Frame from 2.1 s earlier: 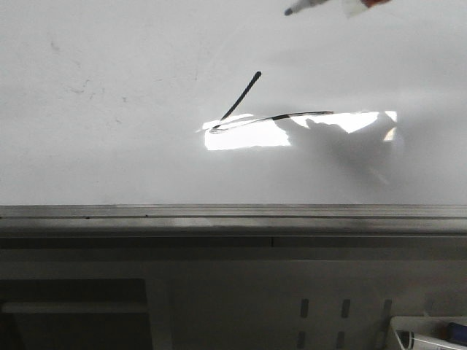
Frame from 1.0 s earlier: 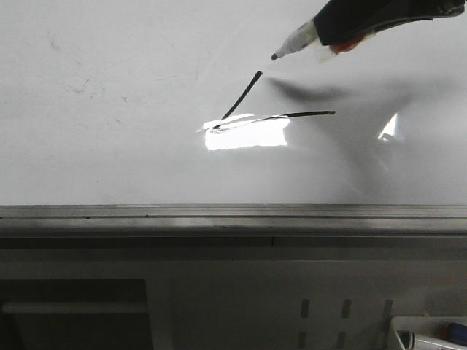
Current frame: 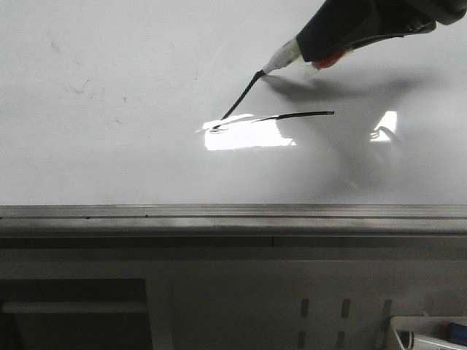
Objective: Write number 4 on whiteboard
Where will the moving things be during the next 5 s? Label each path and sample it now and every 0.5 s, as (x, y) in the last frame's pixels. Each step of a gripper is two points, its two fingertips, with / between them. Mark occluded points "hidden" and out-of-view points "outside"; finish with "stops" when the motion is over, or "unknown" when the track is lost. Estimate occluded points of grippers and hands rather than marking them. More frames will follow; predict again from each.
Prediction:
white marker with taped red magnet: (316, 39) (316, 79) (315, 118) hidden hidden hidden hidden hidden (170, 10) (155, 51) (143, 66)
left gripper: outside outside outside outside outside outside outside outside (195, 23)/(173, 31) (188, 45)/(164, 87) (182, 33)/(160, 97)
right gripper: (301, 50)/(312, 39) (301, 90)/(311, 79) (300, 130)/(310, 118) outside outside outside outside outside outside outside outside

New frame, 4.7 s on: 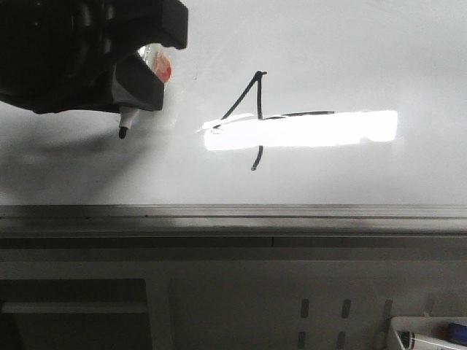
white marker with taped red magnet: (142, 64) (143, 67) (141, 72) (137, 76) (136, 77) (136, 77) (137, 77) (139, 77) (137, 77) (134, 77) (133, 77)
left gripper: (182, 31)/(160, 95) (182, 34)/(160, 99) (185, 35)/(168, 101) (141, 28)/(108, 86) outside outside outside outside outside outside outside

